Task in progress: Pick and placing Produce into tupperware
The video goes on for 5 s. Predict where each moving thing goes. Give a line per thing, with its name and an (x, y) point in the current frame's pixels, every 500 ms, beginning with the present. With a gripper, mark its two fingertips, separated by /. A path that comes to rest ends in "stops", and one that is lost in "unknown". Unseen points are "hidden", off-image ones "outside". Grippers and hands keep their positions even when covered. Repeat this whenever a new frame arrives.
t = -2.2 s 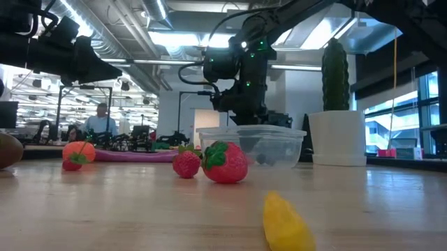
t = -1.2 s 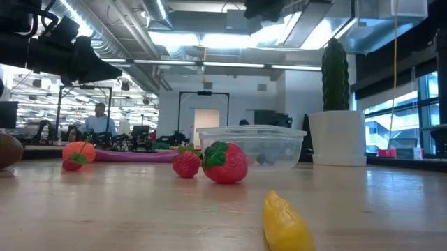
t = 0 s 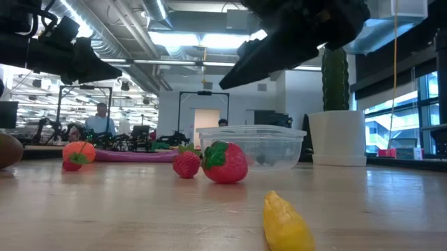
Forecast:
large red strawberry: (225, 162) (225, 162) (226, 162) (227, 162) (227, 163) (214, 33) (240, 44) (268, 111) (277, 143) (264, 149) (247, 151)
robot's right gripper: (240, 76)/(222, 87) (227, 111)/(208, 115) (227, 162)/(207, 156) (225, 170)/(207, 163) (221, 169)/(211, 166) (216, 25)/(206, 51) (229, 33)/(231, 42) (259, 119)/(260, 121) (266, 151)/(266, 151) (256, 144)/(258, 145) (228, 78)/(229, 89)

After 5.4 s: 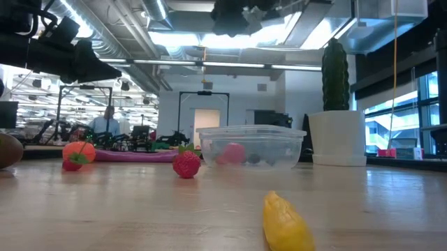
yellow citrus wedge: (287, 225) (287, 225) (287, 225) (150, 234) hidden hidden hidden hidden hidden hidden hidden
robot's left gripper: (117, 76)/(121, 75) (117, 76)/(121, 75) (117, 76)/(121, 75) (117, 76)/(121, 75) (117, 76)/(121, 75) (117, 76)/(121, 75) (118, 76)/(122, 74) (123, 72)/(124, 68) (118, 15)/(114, 6) (127, 3)/outside (154, 25)/(154, 18)
robot's right gripper: (239, 5)/(218, 32) (234, 4)/(186, 18) (307, 124)/(221, 112) (290, 232)/(210, 208) (283, 232)/(214, 211) (270, 216)/(220, 211) (300, 62)/(311, 121) outside outside outside outside

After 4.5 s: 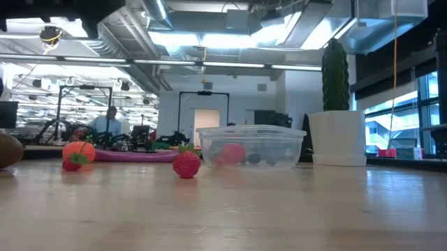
robot's left gripper: (127, 3)/outside (154, 25)/(154, 18) (164, 37)/(165, 31) (164, 38)/(165, 32) (164, 38)/(165, 28) (165, 28)/(164, 7) outside outside outside (135, 13)/outside (144, 111)/outside
robot's right gripper: outside outside (361, 20)/(354, 32) (357, 50)/(353, 61) (353, 59)/(350, 69) (348, 64)/(349, 72) stops

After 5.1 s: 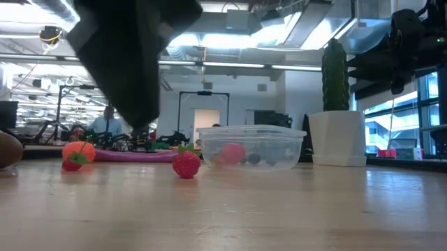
yellow citrus wedge: hidden hidden hidden hidden hidden hidden hidden (268, 47) (268, 97) (266, 143) (261, 158)
robot's left gripper: (142, 121)/outside outside outside outside outside (125, 126)/(123, 125) outside (266, 39)/(266, 39) (261, 110)/(261, 110) (254, 153)/(254, 153) (254, 152)/(256, 152)

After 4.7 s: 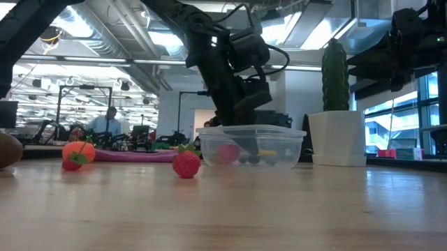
yellow citrus wedge: (265, 153) (258, 162) stops
red raspberry with green leaves: (186, 162) (186, 162) (186, 162) (186, 162) (186, 162) (186, 162) (184, 162) (158, 161) (127, 160) stops
robot's left gripper: (254, 152)/(255, 152) (253, 152)/(257, 152) (248, 71)/(257, 62) (204, 23)/(199, 13) (205, 86)/(186, 85) (203, 137)/(174, 140) (204, 145)/(174, 148) (204, 167)/(174, 170) (200, 174)/(174, 177) (174, 160)/(154, 156) (183, 160)/(151, 156)

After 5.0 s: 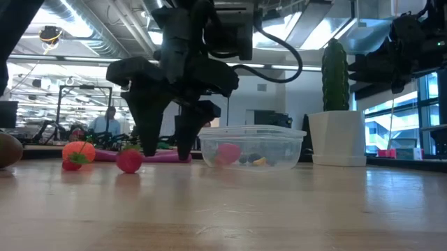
red raspberry with green leaves: (129, 160) (129, 160) (130, 160) (130, 160) (131, 160) (132, 160) (132, 160) (186, 99) (230, 100) (259, 121) (251, 140)
robot's left gripper: (183, 160)/(151, 156) (171, 159)/(139, 156) (150, 169)/(118, 170) (141, 174)/(111, 176) (134, 175)/(110, 176) (135, 176)/(117, 178) (133, 176)/(120, 177) (170, 116)/(162, 102) (273, 91)/(276, 88) (264, 124)/(270, 123) (255, 141)/(261, 140)

